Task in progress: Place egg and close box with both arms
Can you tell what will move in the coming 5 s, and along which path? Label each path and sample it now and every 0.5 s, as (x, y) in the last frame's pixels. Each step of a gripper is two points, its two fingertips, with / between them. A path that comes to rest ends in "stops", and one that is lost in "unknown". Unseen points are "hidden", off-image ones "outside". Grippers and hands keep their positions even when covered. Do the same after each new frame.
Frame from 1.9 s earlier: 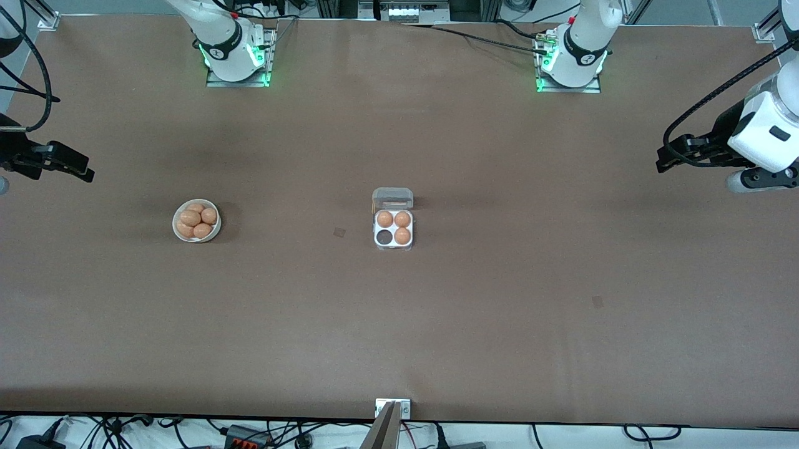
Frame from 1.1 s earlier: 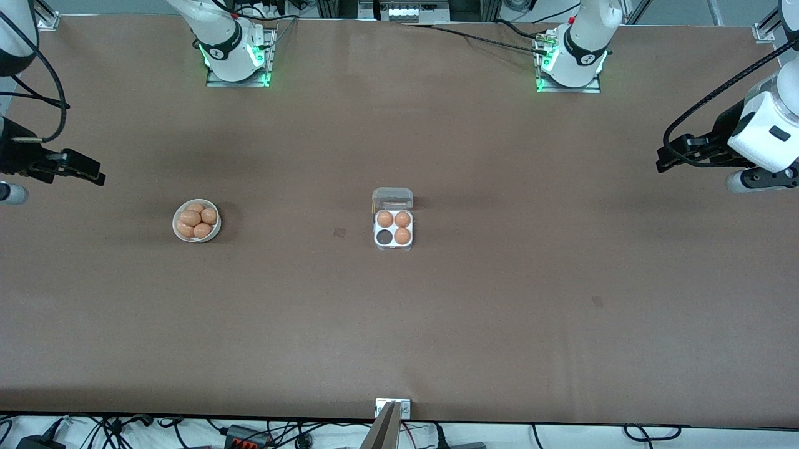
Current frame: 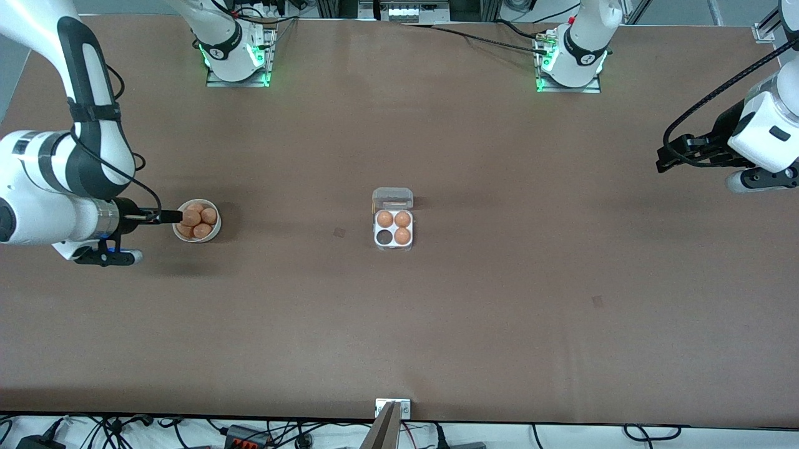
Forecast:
brown egg: (190, 217) (190, 217) (190, 217) (190, 217) (190, 217) (189, 218) (230, 237) (289, 250) (353, 241) (381, 236) (385, 236)
robot's right gripper: (143, 215)/(178, 216) (164, 215)/(196, 217) (171, 213)/(201, 215) (180, 213)/(199, 214) (182, 213)/(197, 214) (174, 212)/(189, 213) (196, 229)/(214, 226) (283, 252)/(301, 248) (348, 238)/(365, 236) (372, 233)/(388, 230) (371, 233)/(387, 230)

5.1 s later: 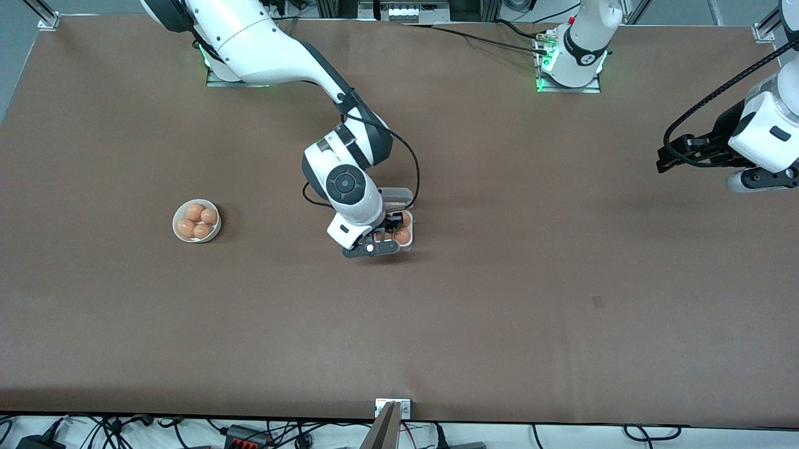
robot's left gripper: (660, 168)/(710, 163) (660, 168)/(710, 163) (660, 168)/(710, 163) (660, 168)/(710, 163) (661, 168)/(710, 163) (660, 168)/(709, 163) (638, 166)/(684, 163) (599, 159)/(644, 160) (532, 147)/(567, 147) (457, 131)/(477, 132) (418, 157)/(418, 157)
robot's right gripper: (369, 232)/(389, 230) (348, 234)/(385, 233) (229, 243)/(273, 246) (150, 251)/(193, 261) (64, 240)/(104, 254) (27, 200)/(73, 209) (39, 187)/(86, 192) (43, 174)/(89, 178) (41, 173)/(89, 177) (40, 175)/(88, 178) (47, 178)/(95, 180)

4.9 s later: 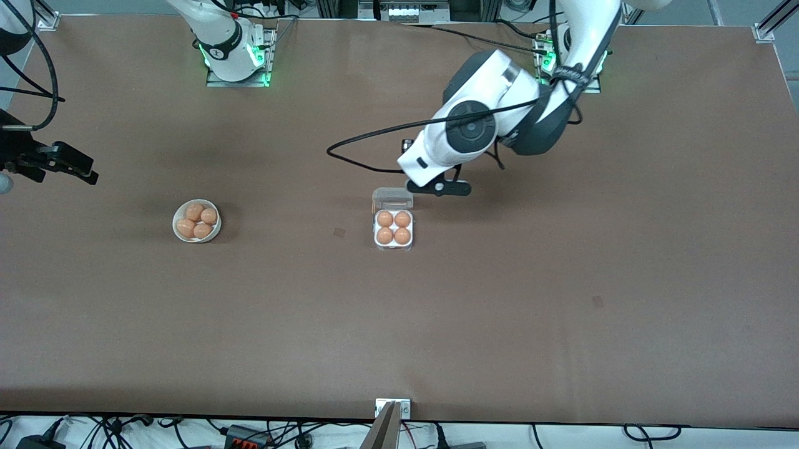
clear plastic egg box lid: (392, 197) (392, 197) (392, 199) (393, 214) (393, 227) stops
robot's left gripper: (425, 152)/(425, 152) (399, 177)/(400, 177) (393, 178)/(393, 178) (389, 203)/(390, 203) (398, 223)/(399, 223) (463, 225)/(464, 225) (557, 218)/(559, 218) (605, 188)/(608, 188) (618, 180)/(626, 182) (627, 180)/(660, 185) (670, 190)/(720, 193)
robot's right gripper: (44, 178)/(93, 180) (49, 178)/(97, 180) (55, 172)/(103, 174) (55, 173)/(102, 174) (54, 174)/(102, 175) (58, 173)/(105, 174) (57, 169)/(105, 170) stops

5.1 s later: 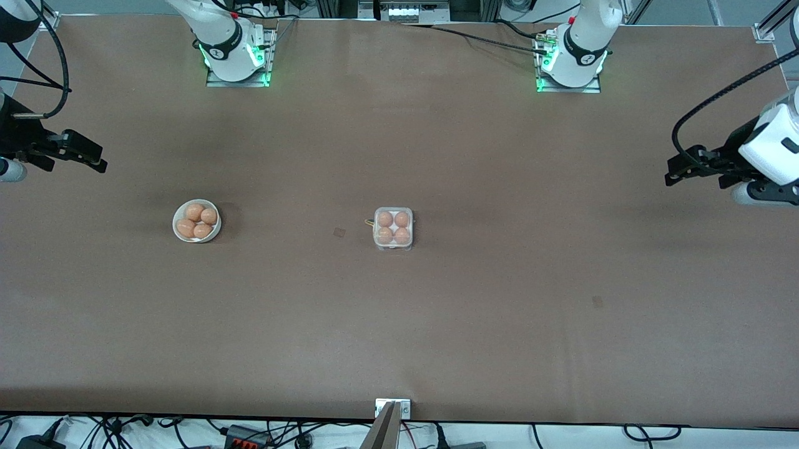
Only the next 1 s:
robot's left gripper: (669, 183)/(719, 186) (660, 170)/(709, 172) (662, 169)/(711, 171)

